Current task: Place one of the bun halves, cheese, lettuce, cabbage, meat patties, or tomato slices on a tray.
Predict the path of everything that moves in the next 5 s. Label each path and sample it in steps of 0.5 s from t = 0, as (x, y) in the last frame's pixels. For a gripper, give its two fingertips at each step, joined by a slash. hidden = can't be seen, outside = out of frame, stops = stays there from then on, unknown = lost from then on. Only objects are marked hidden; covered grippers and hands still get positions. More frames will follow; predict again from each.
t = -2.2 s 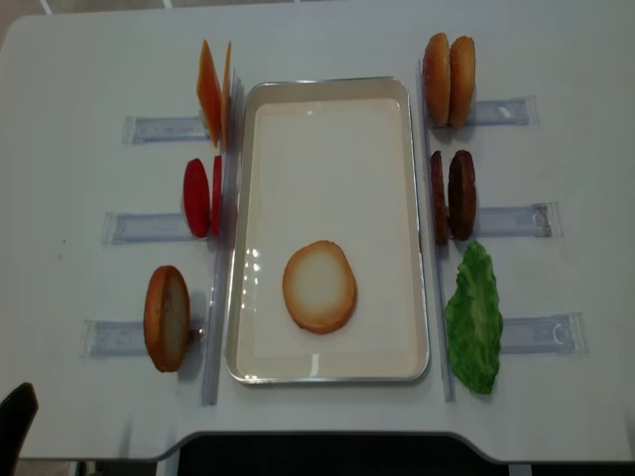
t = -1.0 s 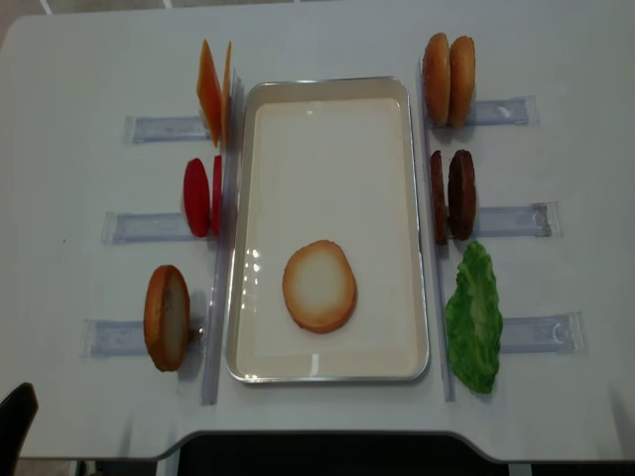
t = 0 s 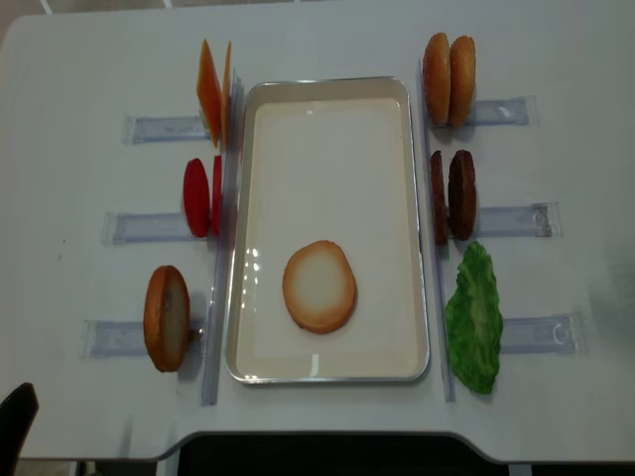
green lettuce leaf: (479, 309) (479, 309) (479, 309) (479, 309) (479, 309) (479, 309) (479, 309) (479, 309) (479, 309) (482, 310) (477, 295)
right gripper: outside outside (548, 232)/(585, 237) (494, 267)/(540, 270) (477, 277)/(533, 278) (469, 275)/(525, 274) (463, 288)/(518, 286) (460, 300)/(509, 297) (474, 301)/(495, 299) (486, 306)/(495, 304) (485, 284)/(493, 282)

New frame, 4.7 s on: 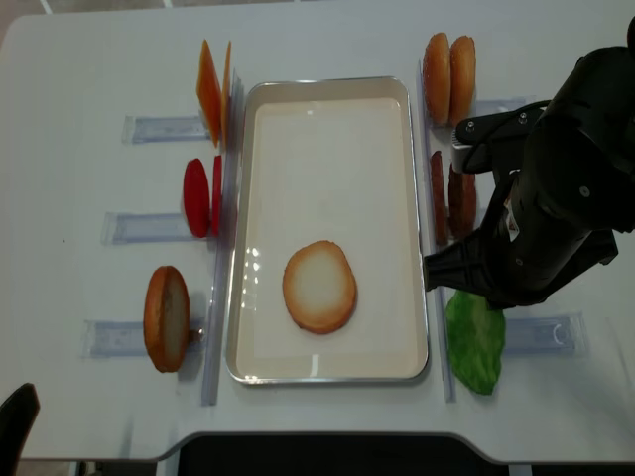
green lettuce leaf: (483, 310) (472, 284) (403, 247) (337, 225) (281, 239) (267, 255) (279, 261) (289, 268) (296, 275) (302, 281) (302, 281)
right gripper: (489, 308)/(497, 306) (482, 266)/(489, 264) (415, 226)/(423, 223) (345, 208)/(353, 206) (289, 227)/(297, 225) (277, 246)/(285, 243) (286, 250)/(294, 247) (296, 255)/(304, 252) (306, 261)/(314, 257) (314, 265)/(320, 261) (313, 264)/(322, 261)

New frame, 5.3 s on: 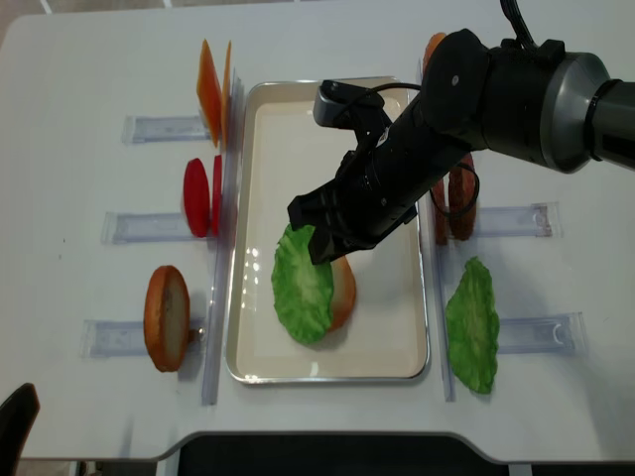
green lettuce leaf: (303, 282) (301, 293) stops
right gripper: (313, 263)/(323, 262) (324, 252)/(355, 246) (351, 233)/(394, 220) (386, 199)/(436, 183) (457, 141)/(511, 129) (563, 86)/(600, 83) (630, 72)/(633, 75) outside outside outside outside

